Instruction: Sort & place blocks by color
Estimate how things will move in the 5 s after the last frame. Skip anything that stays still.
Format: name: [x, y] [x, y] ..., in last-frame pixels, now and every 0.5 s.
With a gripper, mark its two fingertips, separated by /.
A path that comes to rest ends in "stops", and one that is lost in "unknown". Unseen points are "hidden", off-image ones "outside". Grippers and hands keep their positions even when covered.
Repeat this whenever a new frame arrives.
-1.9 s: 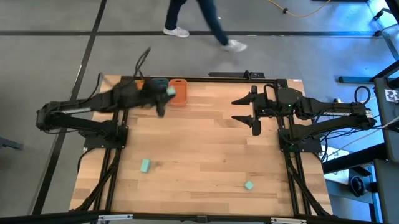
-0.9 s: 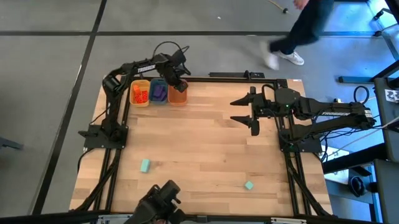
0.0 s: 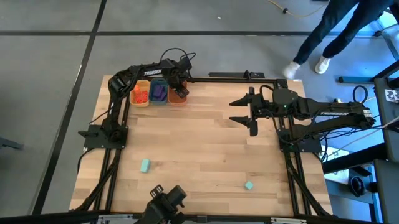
robot's left gripper: [176, 89]/[179, 92] [176, 86]/[180, 91] [189, 69]/[194, 75] [188, 90]/[191, 100] [177, 112]/[175, 123] stops
robot's right gripper: [229, 118]/[229, 105] [229, 118]/[229, 105] [229, 118]/[230, 105] [229, 116]/[229, 103] [229, 114]/[229, 101] [232, 127]/[231, 118] [255, 177]/[260, 169] [247, 190]/[255, 181] [246, 190]/[254, 181] [246, 189]/[252, 183] [251, 191]/[253, 185]

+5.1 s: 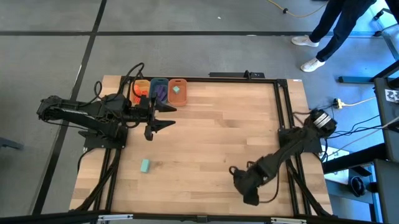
small teal block: hidden [214, 150] [197, 116] [195, 113] [195, 114] [195, 114] [195, 114] [195, 114] [193, 114] [190, 114] [178, 109]
robot's left gripper: [177, 110]/[175, 122] [177, 110]/[176, 122] [177, 110]/[176, 122] [177, 108]/[176, 120] [185, 107]/[186, 120] [193, 111]/[191, 122] [197, 111]/[195, 121] [197, 113]/[196, 118] [197, 113]/[196, 118] [196, 111]/[195, 116] [182, 103]/[183, 109]
robot's right gripper: [248, 191]/[249, 186] [206, 155]/[207, 151] [192, 116]/[191, 113] [190, 119]/[190, 114] [191, 119]/[190, 114] [191, 119]/[191, 115] [191, 120]/[190, 115] [191, 119]/[190, 115] [191, 122]/[190, 114] [196, 120]/[197, 109] [229, 110]/[232, 99]

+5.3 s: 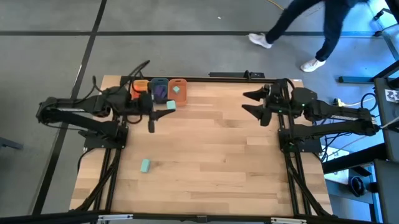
small teal block: [170, 105] [169, 108] [176, 96] hidden hidden hidden hidden [175, 95] stops
robot's left gripper: [175, 103]/[175, 109] [174, 107]/[174, 112] [180, 96]/[181, 100] [179, 84]/[182, 86] [176, 96]/[179, 98] [174, 96]/[177, 99] [176, 92]/[180, 98] [191, 74]/[194, 80] [188, 86]/[187, 93] [180, 100]/[178, 109] [180, 102]/[178, 111]
robot's right gripper: [242, 106]/[243, 95] [241, 110]/[242, 96] [241, 110]/[242, 96] [241, 106]/[244, 93] [241, 104]/[245, 92] [241, 104]/[245, 92] [241, 104]/[245, 92] [241, 104]/[245, 91] [241, 105]/[244, 93] [242, 116]/[241, 101] [242, 116]/[241, 101]

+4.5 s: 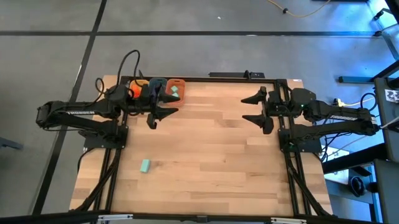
long teal block: [145, 166] [145, 166] [145, 166] [145, 166] hidden hidden hidden hidden hidden [173, 128] [182, 104]
robot's left gripper: [180, 100]/[178, 109] [180, 102]/[178, 111] [181, 106]/[179, 114] [146, 134]/[152, 139] [138, 159]/[146, 162] [140, 161]/[149, 163] [140, 161]/[149, 163] [142, 165]/[150, 167] [147, 165]/[151, 166] [183, 123]/[184, 126] [187, 100]/[187, 104]

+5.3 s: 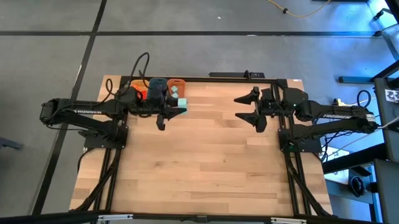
long teal block: [182, 105] [181, 91] [181, 80] hidden [178, 93] stops
robot's left gripper: [187, 104]/[187, 109] [187, 102]/[187, 107] [181, 74]/[184, 77] [183, 85]/[186, 86] [181, 91]/[185, 91] [179, 89]/[183, 89] [175, 90]/[179, 90] [178, 91]/[182, 91] [176, 95]/[180, 96] stops

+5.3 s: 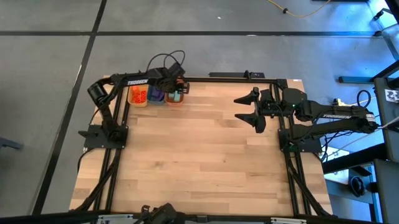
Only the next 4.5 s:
robot's left gripper: [175, 91]/[181, 91] [180, 69]/[186, 72] [187, 96]/[190, 103] [179, 108]/[179, 117] [172, 107]/[170, 116] [170, 110]/[170, 111] [169, 110]/[169, 110] [166, 109]/[166, 109] [161, 111]/[161, 111] [154, 114]/[154, 114]

